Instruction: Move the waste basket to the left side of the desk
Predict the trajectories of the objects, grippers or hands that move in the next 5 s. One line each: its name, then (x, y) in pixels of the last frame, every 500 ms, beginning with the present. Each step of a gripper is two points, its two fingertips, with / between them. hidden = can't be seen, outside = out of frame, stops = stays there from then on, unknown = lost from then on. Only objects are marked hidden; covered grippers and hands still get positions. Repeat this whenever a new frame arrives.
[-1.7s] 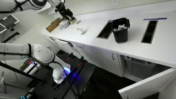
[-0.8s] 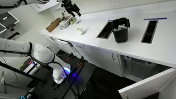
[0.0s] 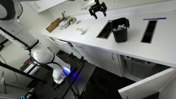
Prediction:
black waste basket: (120, 30) (120, 30) (120, 30) (120, 30) (120, 30) (120, 30) (119, 28) (117, 26) (106, 25) (94, 21) (81, 19)
gripper: (106, 16)/(97, 19) (109, 17)/(100, 19) (111, 18)/(102, 21) (114, 21)/(106, 24) (115, 24)/(107, 27) (114, 26)/(111, 27) (114, 26)/(113, 27) (110, 23)/(109, 23) (98, 24)/(97, 24) (86, 21)/(85, 21) (73, 19)/(73, 19)

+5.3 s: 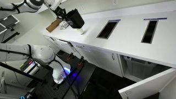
black waste basket: (75, 19) (66, 23) (64, 26) (62, 25) (60, 25) (61, 25) (63, 25) (66, 26) (66, 26) (66, 28) (66, 28)
gripper: (68, 20)/(67, 21) (60, 24)/(60, 24) (59, 26)/(59, 26) (58, 25)/(58, 26) (57, 26)/(57, 26) (59, 25)/(59, 25) (60, 25)/(60, 25) (64, 25)/(64, 25) (64, 26)/(64, 26) (64, 27)/(65, 27) (65, 27)/(65, 28)

